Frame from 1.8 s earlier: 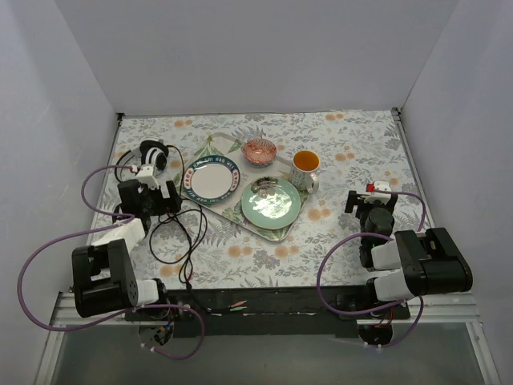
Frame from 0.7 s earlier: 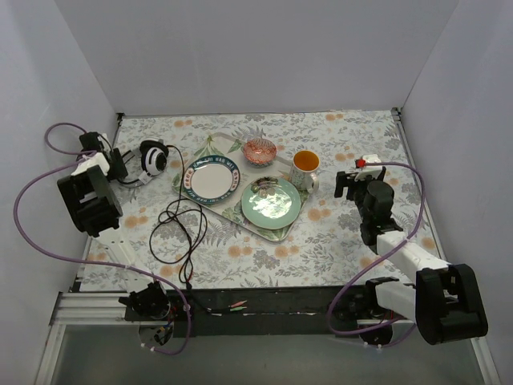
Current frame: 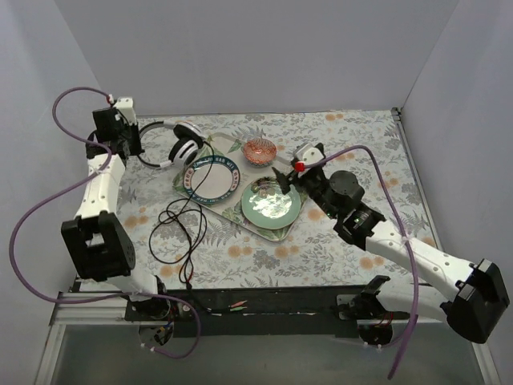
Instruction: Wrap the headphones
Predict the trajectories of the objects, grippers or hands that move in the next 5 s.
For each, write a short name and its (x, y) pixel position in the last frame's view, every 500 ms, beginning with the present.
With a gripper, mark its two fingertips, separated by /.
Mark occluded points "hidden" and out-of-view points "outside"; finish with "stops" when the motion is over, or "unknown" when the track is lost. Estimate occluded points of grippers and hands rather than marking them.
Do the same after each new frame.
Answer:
black and white headphones: (175, 145) (186, 118) (179, 85) (176, 69) (180, 82) (187, 105) (209, 139) (238, 164) (228, 154) (226, 153) (238, 168)
dark headphone cable: (183, 232) (185, 228) (200, 228) (208, 227) (214, 224) (221, 220) (226, 218) (232, 217) (237, 214) (241, 211) (243, 208)
robot's left gripper: (139, 145)/(141, 145) (147, 117)/(149, 117) (118, 65)/(120, 65) (122, 65)/(124, 64) (138, 87)/(140, 86) (136, 110)/(138, 111) (160, 116)/(162, 116) (205, 138)/(207, 139) (195, 132)/(196, 133) (181, 117)/(182, 118) (203, 139)/(204, 140)
robot's right gripper: (273, 166)/(297, 147) (232, 174)/(253, 147) (215, 169)/(234, 146) (222, 172)/(228, 165) (246, 164)/(246, 164) (270, 141)/(270, 141) (283, 128)/(283, 128) (267, 93)/(267, 93) (277, 87)/(277, 87) (291, 93)/(291, 93) (295, 81)/(295, 81)

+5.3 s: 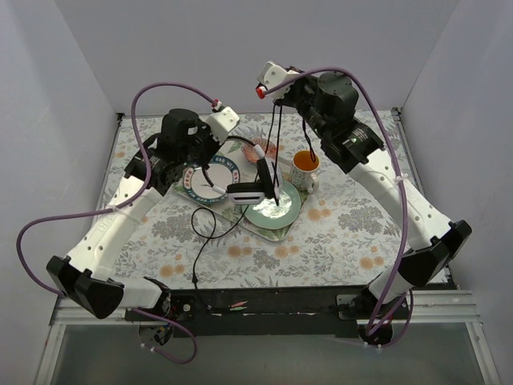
black and white headphones: (247, 176) (260, 173) (271, 166) (268, 136) (266, 105) (258, 82) (229, 69) (151, 60) (130, 87) (157, 118) (189, 151)
dark headphone cable: (244, 205) (239, 211) (234, 217) (227, 220) (228, 218) (228, 216) (225, 213) (212, 212) (212, 218) (221, 216) (236, 189)
robot's left gripper: (216, 146)/(218, 148) (230, 151)/(232, 152) (235, 137)/(236, 138) (225, 99)/(227, 100) (215, 82)/(217, 83) (201, 63)/(203, 63) (182, 57)/(184, 57) (108, 72)/(110, 71) (81, 88)/(83, 87) (114, 113)/(116, 113) (153, 121)/(155, 122)
robot's right gripper: (290, 67)/(290, 67) (269, 73)/(269, 73) (263, 109)/(264, 107) (246, 132)/(255, 113) (245, 138)/(260, 121) (246, 149)/(264, 134) (250, 154)/(250, 154) (233, 223)/(233, 223) (254, 220)/(254, 220) (260, 174)/(260, 174) (283, 66)/(283, 66)

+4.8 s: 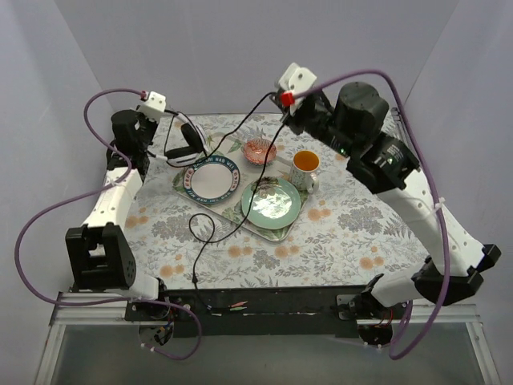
black and white headphones: (181, 141) (201, 166) (206, 177) (213, 193) (219, 195) (230, 172) (227, 83) (212, 55) (205, 53) (199, 57) (190, 63)
dark headphone cable: (233, 196) (241, 180) (247, 176) (259, 171) (267, 165) (258, 177) (235, 184) (228, 178) (229, 175) (221, 175) (204, 176)
robot's left gripper: (142, 120)/(144, 121) (168, 137)/(169, 138) (175, 149)/(176, 150) (187, 159)/(188, 161) (197, 158)/(198, 160) (206, 134)/(207, 135) (185, 53)/(187, 54) (150, 37)/(152, 37) (148, 43)/(150, 43) (140, 37)/(142, 37) (137, 47)/(139, 47)
robot's right gripper: (270, 97)/(270, 97) (290, 56)/(290, 56) (307, 49)/(307, 49) (330, 43)/(330, 43) (350, 43)/(350, 43) (331, 72)/(331, 72) (236, 130)/(236, 130) (208, 165)/(214, 158) (226, 152)/(239, 141) (233, 169)/(233, 169) (218, 209)/(218, 209)

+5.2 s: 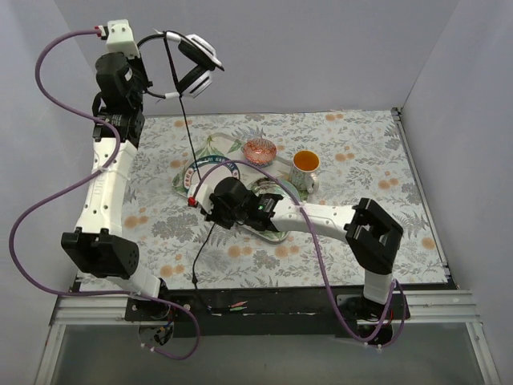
black and white headphones: (186, 66) (193, 124) (216, 155) (235, 178) (242, 177) (246, 136) (245, 83) (230, 62) (206, 65) (200, 107) (215, 134)
dark headphone cable: (198, 176) (224, 209) (237, 199) (242, 189) (244, 184) (236, 175) (226, 164) (214, 154) (197, 161) (217, 185) (243, 191)
robot's left gripper: (134, 62)/(136, 61) (147, 108)/(149, 109) (185, 132)/(186, 133) (204, 148)/(205, 149) (210, 150)/(212, 151) (214, 116)/(215, 117) (192, 61)/(194, 61) (174, 44)/(176, 44) (149, 57)/(151, 57) (147, 84)/(149, 84) (197, 128)/(199, 130)
robot's right gripper: (211, 218)/(211, 218) (222, 173)/(222, 173) (263, 108)/(263, 108) (275, 96)/(275, 96) (273, 98)/(273, 98) (255, 126)/(259, 120) (230, 148)/(235, 141) (220, 164)/(220, 164) (205, 207)/(205, 207) (227, 183)/(227, 183) (268, 113)/(268, 113)

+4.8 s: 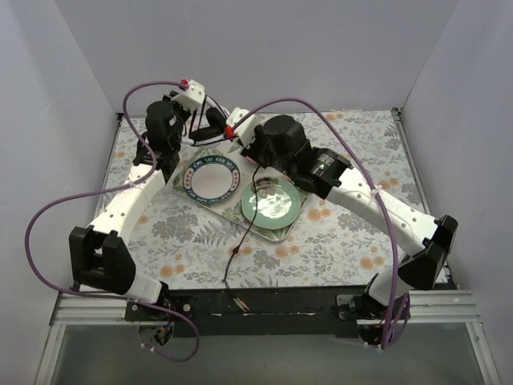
black and white headphones: (207, 124) (224, 146) (242, 168) (251, 145) (250, 90) (221, 51) (205, 91) (197, 128) (227, 165) (242, 173) (251, 158)
dark headphone cable: (240, 194) (246, 188) (252, 181) (249, 165) (247, 138) (227, 128) (219, 165) (225, 188) (241, 155) (251, 149) (248, 137)
robot's left gripper: (169, 102)/(171, 103) (205, 141)/(206, 142) (214, 140)/(216, 141) (212, 104)/(214, 105) (194, 65)/(196, 66) (166, 42)/(169, 42) (145, 89)/(147, 89) (157, 112)/(159, 113) (194, 135)/(195, 136) (213, 144)/(214, 145) (216, 121)/(218, 123)
robot's right gripper: (250, 143)/(250, 143) (273, 107)/(273, 107) (269, 109)/(269, 108) (244, 141)/(250, 132) (239, 165)/(242, 162) (227, 197)/(227, 197) (214, 226)/(214, 226) (229, 189)/(229, 189) (257, 114)/(257, 114) (273, 105)/(273, 105) (255, 119)/(258, 115)

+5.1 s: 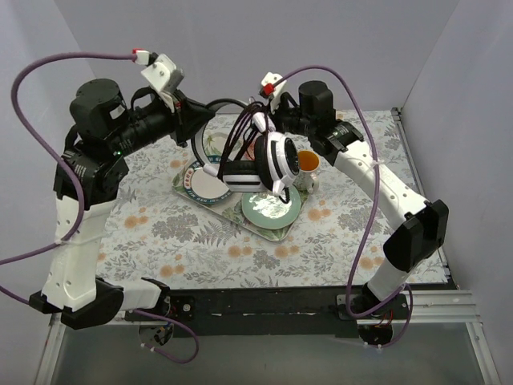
black and white headphones: (252, 154) (251, 119) (249, 99) (250, 86) (250, 82) (244, 72) (236, 59) (227, 56) (219, 101) (232, 142) (247, 172)
dark headphone cable: (246, 134) (245, 120) (240, 98) (239, 93) (237, 85) (230, 75) (221, 67) (212, 68) (205, 106) (226, 132) (247, 153)
robot's left gripper: (214, 110)/(216, 112) (200, 75)/(202, 76) (195, 68)/(197, 69) (195, 56)/(197, 57) (195, 56)/(198, 57) (188, 47)/(190, 48) (172, 43)/(175, 43) (169, 43)/(171, 43) (173, 95)/(175, 95) (201, 119)/(202, 120) (219, 140)/(221, 141)
robot's right gripper: (250, 126)/(254, 120) (238, 153)/(245, 144) (275, 143)/(294, 129) (239, 164)/(257, 143) (231, 164)/(239, 154) (227, 169)/(232, 162) (231, 176)/(232, 174) (222, 191)/(222, 191) (230, 201)/(230, 201) (266, 127)/(266, 127) (279, 119)/(279, 119)

